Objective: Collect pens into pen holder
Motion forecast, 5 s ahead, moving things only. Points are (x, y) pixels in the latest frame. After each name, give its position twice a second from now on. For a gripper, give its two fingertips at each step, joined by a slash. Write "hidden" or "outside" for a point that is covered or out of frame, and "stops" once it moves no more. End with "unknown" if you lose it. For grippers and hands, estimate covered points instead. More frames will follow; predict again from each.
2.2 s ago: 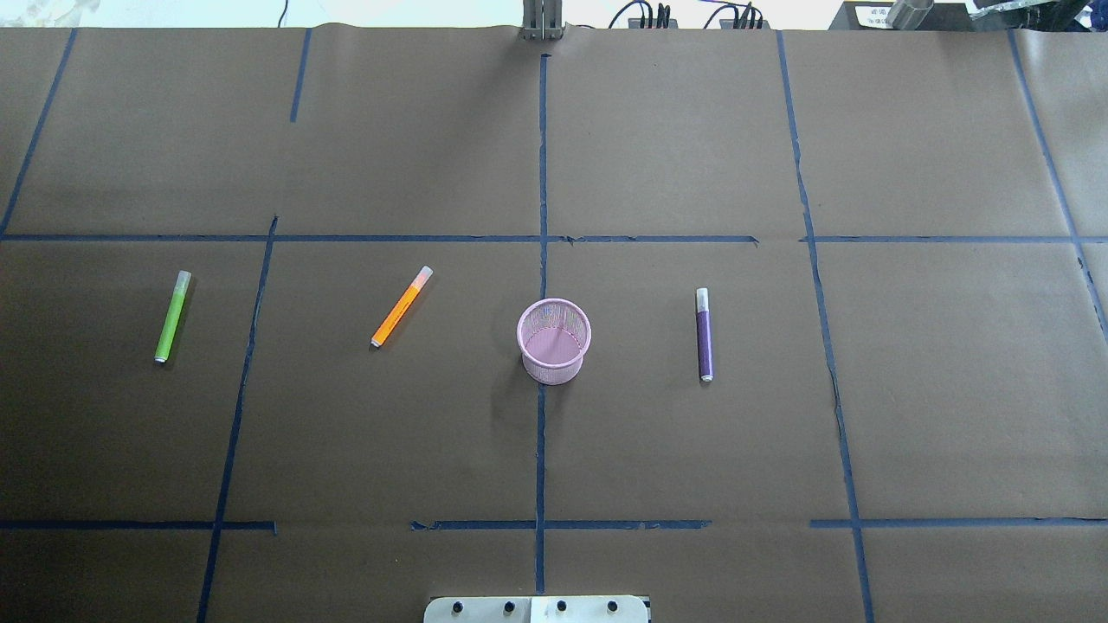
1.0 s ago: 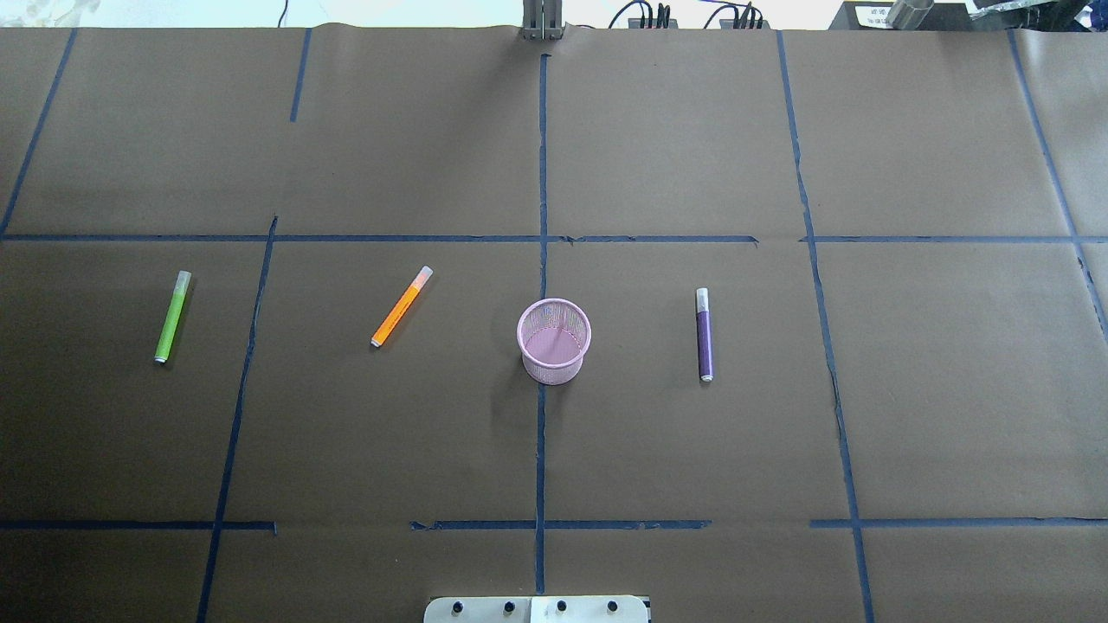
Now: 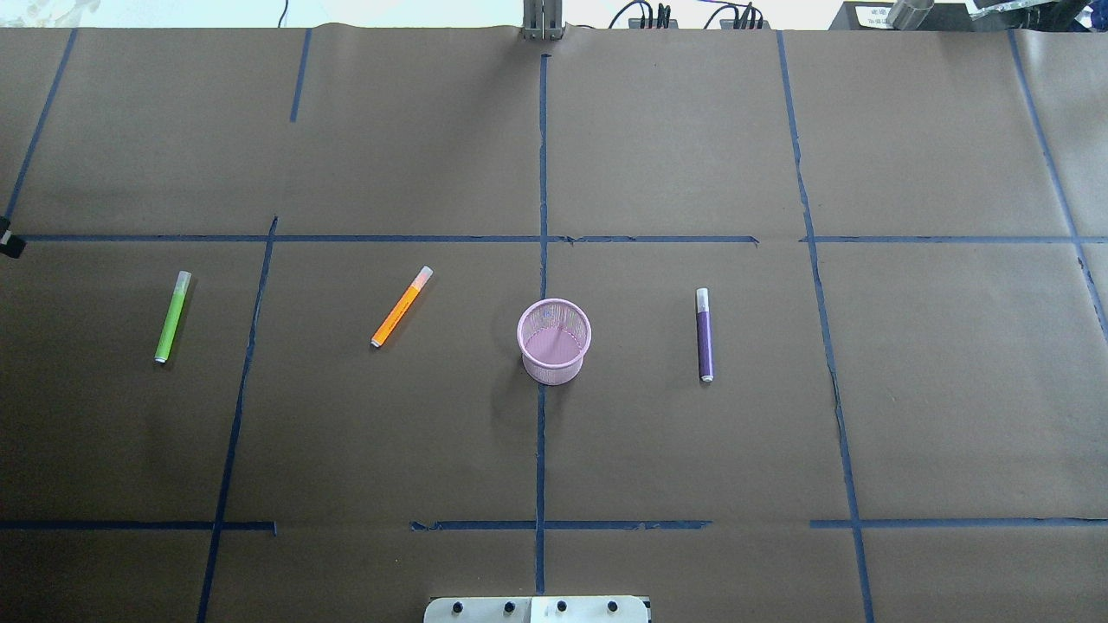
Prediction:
robot's left gripper: outside/(10, 249) (33, 214)/(97, 237) (57, 215)/(122, 239) (113, 254)/(179, 272) (135, 286)/(196, 299) (143, 294)/(201, 303) (144, 292)/(199, 298) (156, 287)/(208, 291) (153, 287)/(203, 291) (159, 288)/(197, 291) (173, 288)/(188, 289)

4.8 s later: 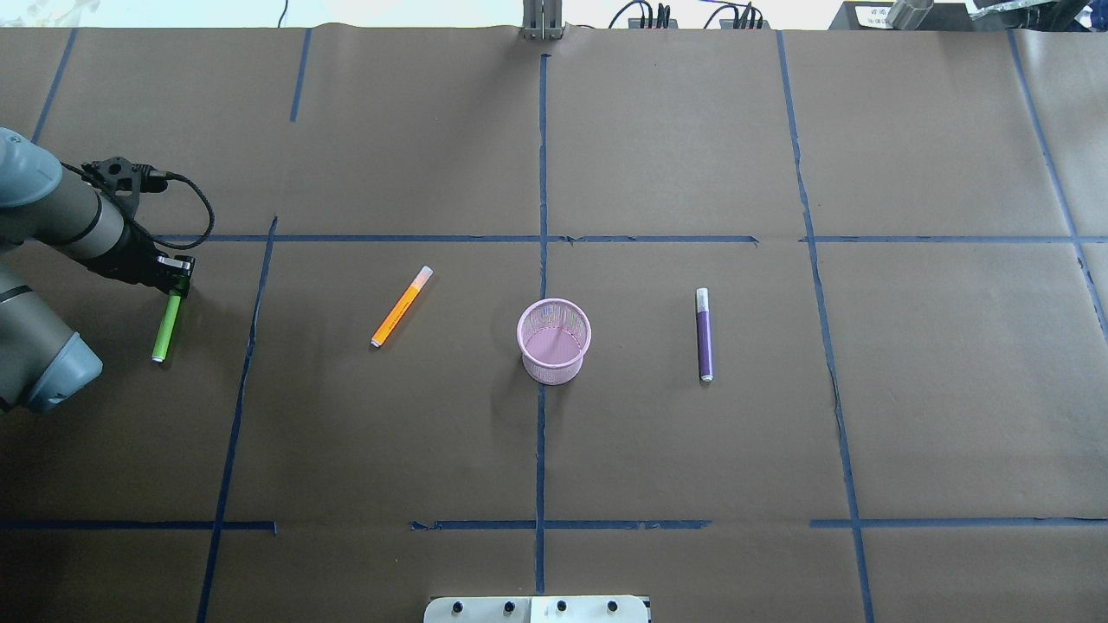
green pen: (170, 315) (175, 306) (185, 253) (256, 195) (294, 168) (470, 258) (517, 263) (527, 265) (537, 268) (547, 270) (547, 304)
robot's left gripper: (167, 288)/(192, 290) (178, 280)/(190, 281) (190, 219)/(203, 221) (250, 148)/(264, 149) (347, 141)/(360, 140) (461, 216)/(474, 216) (510, 226)/(523, 228) (525, 225)/(538, 228) (539, 230)/(551, 232) (541, 236)/(553, 239) (546, 241)/(560, 245)

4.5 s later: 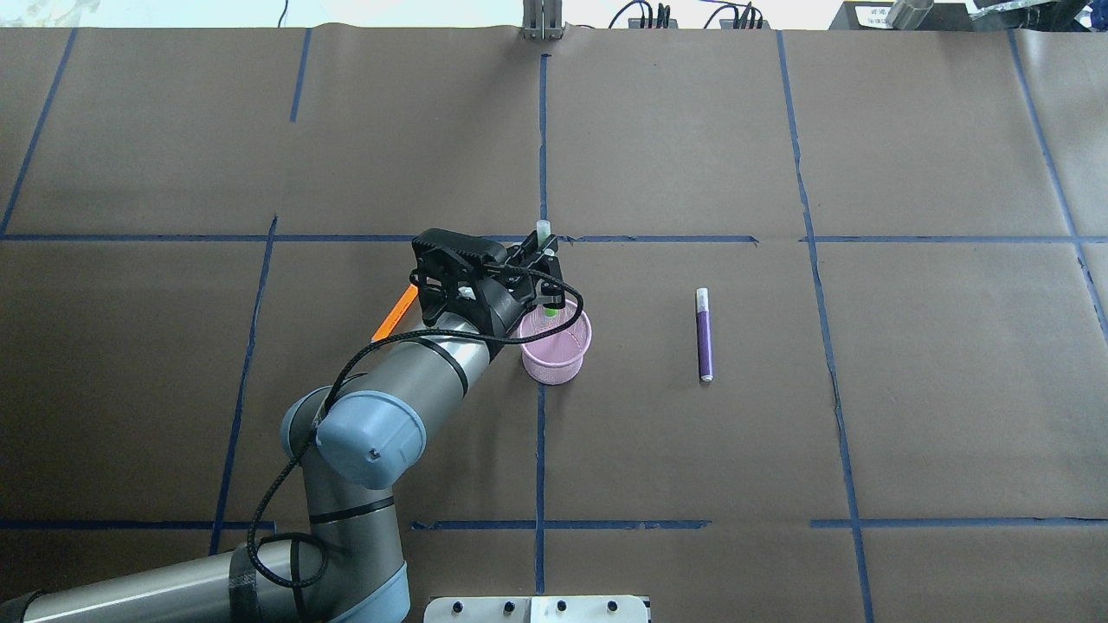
green pen: (547, 270) (547, 305) (547, 339) (557, 346) stops
robot's left gripper: (541, 237)/(553, 239) (546, 241)/(560, 245) (529, 238)/(579, 249) (518, 212)/(586, 228) (434, 137)/(504, 152) (343, 131)/(412, 144) (314, 132)/(384, 143) (312, 131)/(383, 143) (312, 131)/(383, 142) (310, 132)/(381, 143) (305, 136)/(375, 148)

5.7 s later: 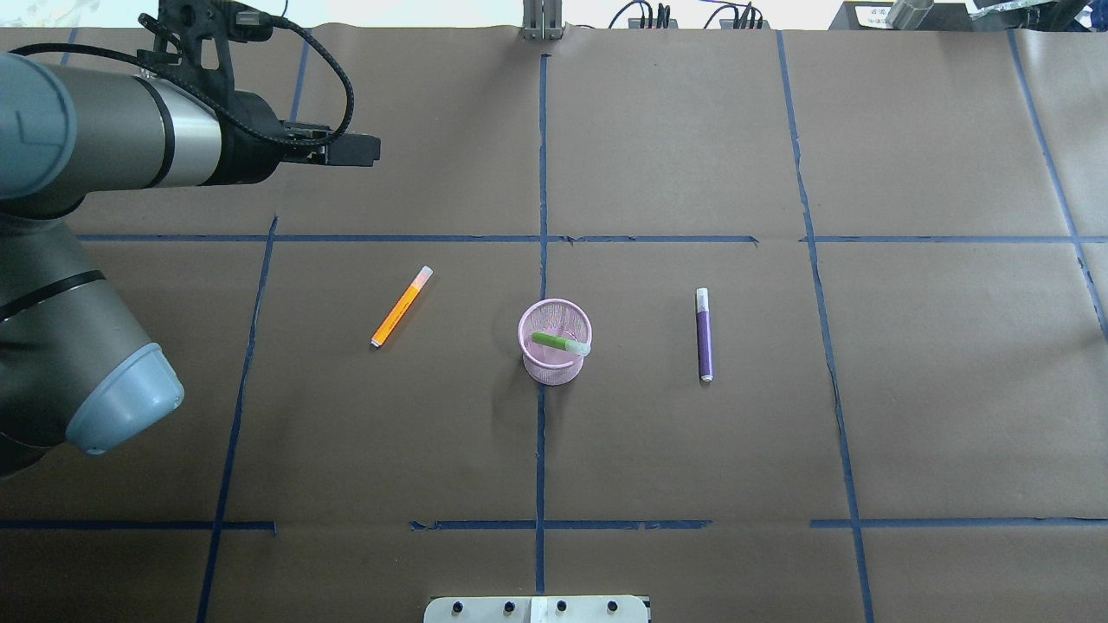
yellow pen: hidden hidden hidden (1103, 197) (1086, 177) (919, 166) (766, 185) (664, 221) (584, 257) (544, 260) (536, 281)
robot's left gripper: (305, 136)/(375, 148) (305, 136)/(375, 147) (303, 141)/(373, 152) (304, 175)/(371, 187) (299, 221)/(365, 234) (303, 236)/(365, 254) (314, 250)/(374, 269) (320, 255)/(380, 274) stops
robot's right gripper: outside outside outside (1098, 209)/(1106, 207) (1066, 134)/(1076, 132) (930, 113)/(941, 113) (745, 136)/(756, 135) (627, 195)/(640, 192) (570, 218)/(583, 214) (536, 219)/(549, 215) (524, 240)/(536, 236)

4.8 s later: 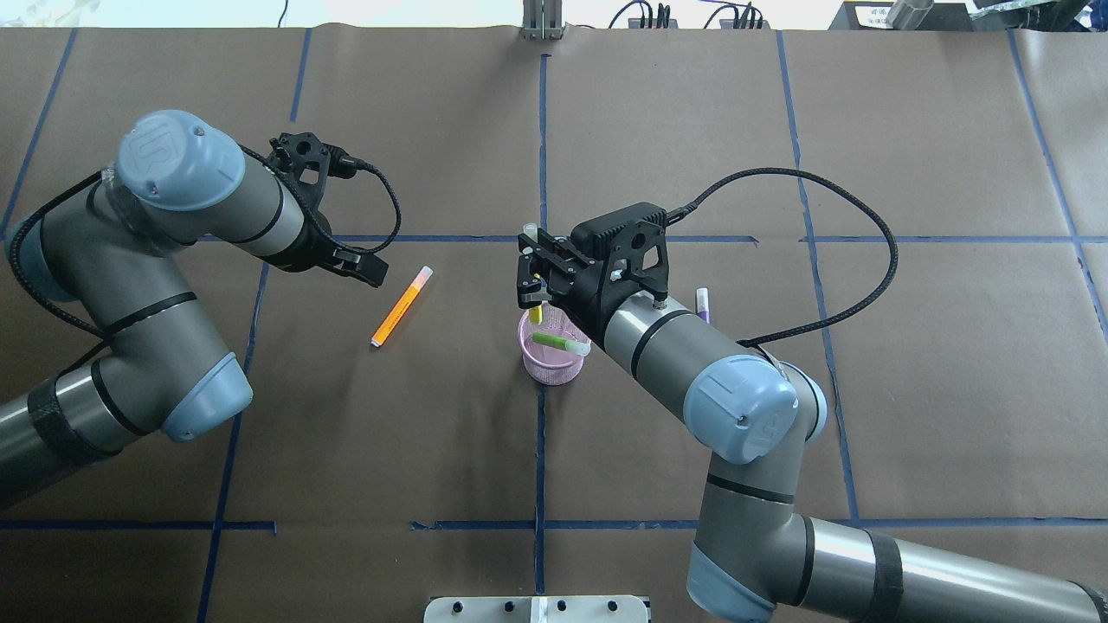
yellow pen: (533, 273) (542, 299) (552, 329) stops
robot's left gripper: (317, 260)/(376, 279) (317, 261)/(377, 279) (318, 261)/(378, 279) (330, 263)/(389, 282) (363, 258)/(421, 278) (380, 255)/(435, 276) (389, 268)/(444, 288) (402, 292)/(457, 309) (399, 292)/(454, 309) (390, 276)/(444, 292) (392, 280)/(438, 293)
robot's right gripper: (525, 236)/(537, 232) (530, 259)/(542, 255) (521, 282)/(547, 272) (504, 285)/(567, 261) (529, 260)/(597, 241) (632, 211)/(699, 215) (678, 198)/(745, 208) stops

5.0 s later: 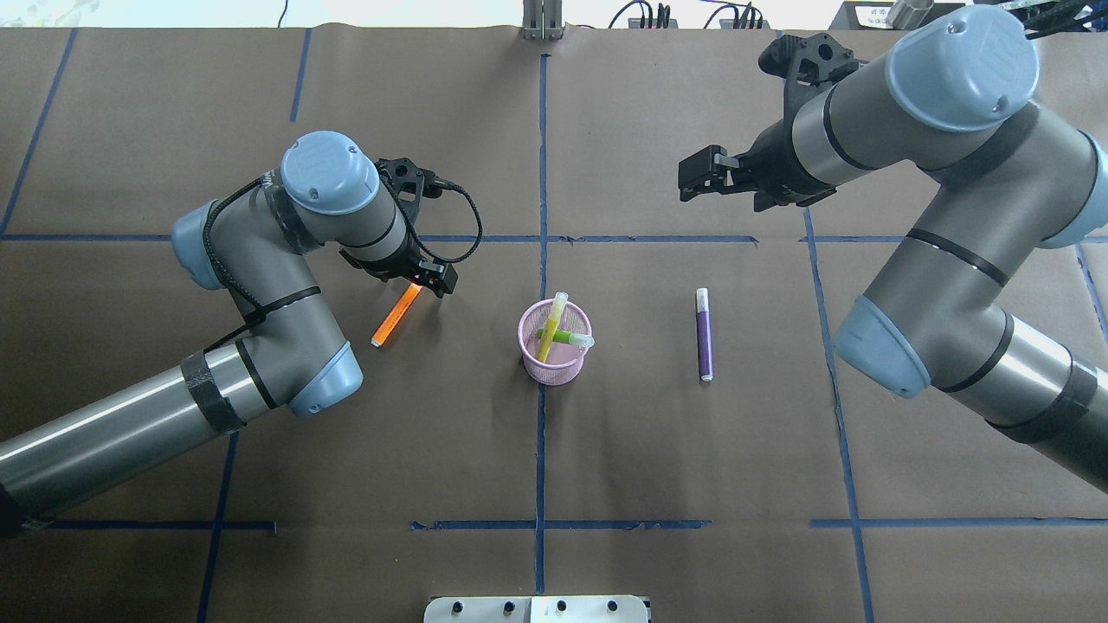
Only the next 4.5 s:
orange pen: (402, 306) (402, 306) (408, 310) (414, 288) (426, 241) (457, 227) (494, 230) (522, 240) (533, 268) (550, 289)
robot's left gripper: (392, 280)/(438, 293) (402, 283)/(432, 291) (413, 285)/(423, 288) (420, 263)/(430, 266) (430, 212)/(442, 215) (452, 157)/(463, 159) (508, 182)/(519, 184) (522, 208)/(532, 211) (533, 233)/(542, 237) (550, 256)/(560, 260)
robot's right gripper: (685, 194)/(752, 204) (685, 194)/(752, 204) (685, 194)/(751, 204) (686, 195)/(752, 205) (693, 202)/(760, 212) (720, 228)/(786, 239) (731, 248)/(798, 260) stops

